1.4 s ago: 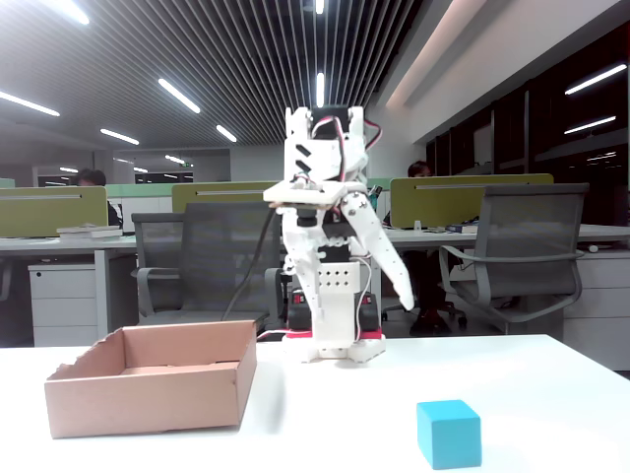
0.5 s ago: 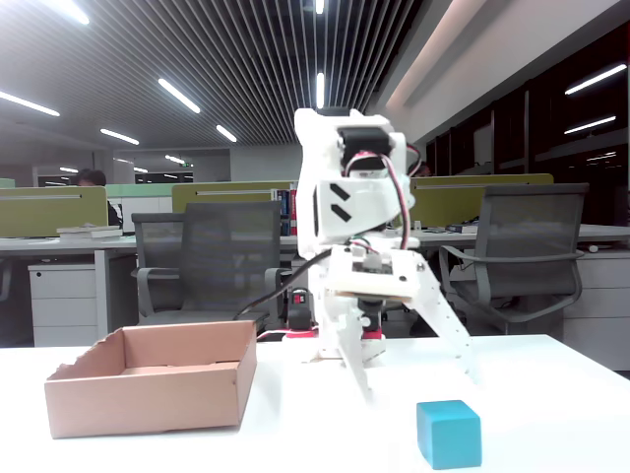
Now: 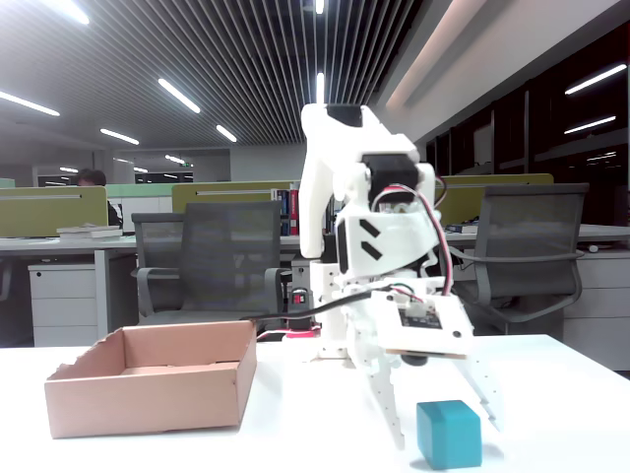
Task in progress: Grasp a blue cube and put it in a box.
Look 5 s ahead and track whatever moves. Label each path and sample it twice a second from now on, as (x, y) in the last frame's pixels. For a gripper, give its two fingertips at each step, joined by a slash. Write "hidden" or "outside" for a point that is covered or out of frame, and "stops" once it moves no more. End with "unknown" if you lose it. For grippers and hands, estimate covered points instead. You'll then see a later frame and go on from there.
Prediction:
blue cube: (449, 435) (451, 434) (454, 434) (455, 429) (450, 408) (421, 363) (355, 321) (294, 322) (245, 344) (196, 367) (191, 374)
white robot gripper: (402, 447)/(500, 430) (413, 448)/(497, 434) (423, 449)/(493, 439) (431, 447)/(489, 438) (426, 430)/(485, 417) (394, 382)/(455, 373) (327, 333)/(384, 331) (270, 324)/(315, 326) (225, 333)/(257, 339) (180, 342)/(199, 351) (176, 354)/(196, 364)

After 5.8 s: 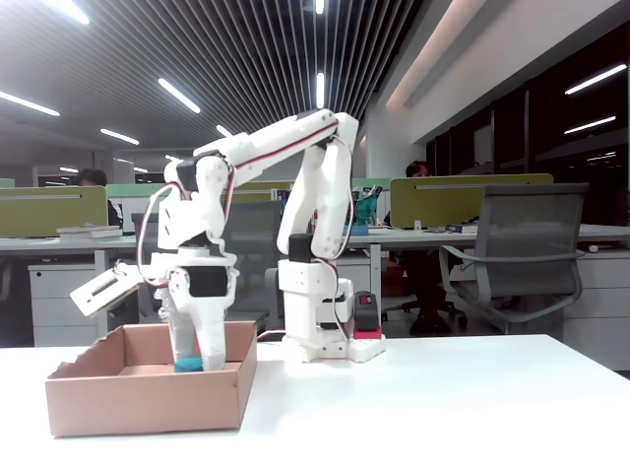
white robot gripper: (185, 374)/(215, 385) (183, 362)/(219, 369) (181, 300)/(233, 301) (229, 265)/(288, 261) (290, 294)/(347, 292) (312, 341)/(363, 340) (323, 366)/(371, 364) (326, 371)/(376, 368) (326, 371)/(383, 367) stops

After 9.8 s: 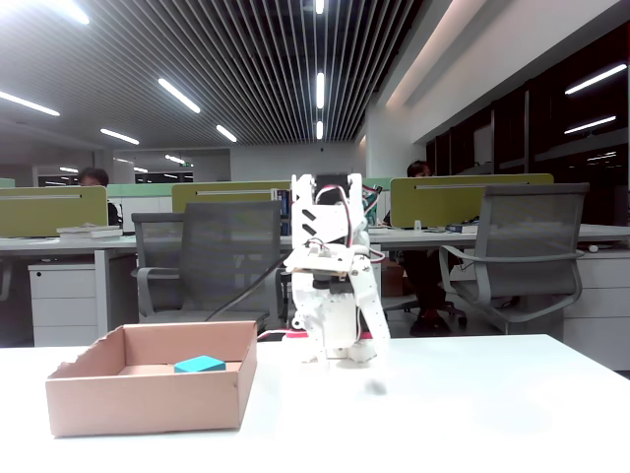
white robot gripper: (326, 371)/(383, 367) (326, 371)/(383, 367) (326, 371)/(383, 367) (326, 371)/(383, 367) (326, 371)/(383, 367) (326, 371)/(383, 367) (319, 370)/(378, 367) (285, 361)/(343, 363) (247, 353)/(298, 356) (219, 347)/(260, 353) (215, 348)/(249, 356)

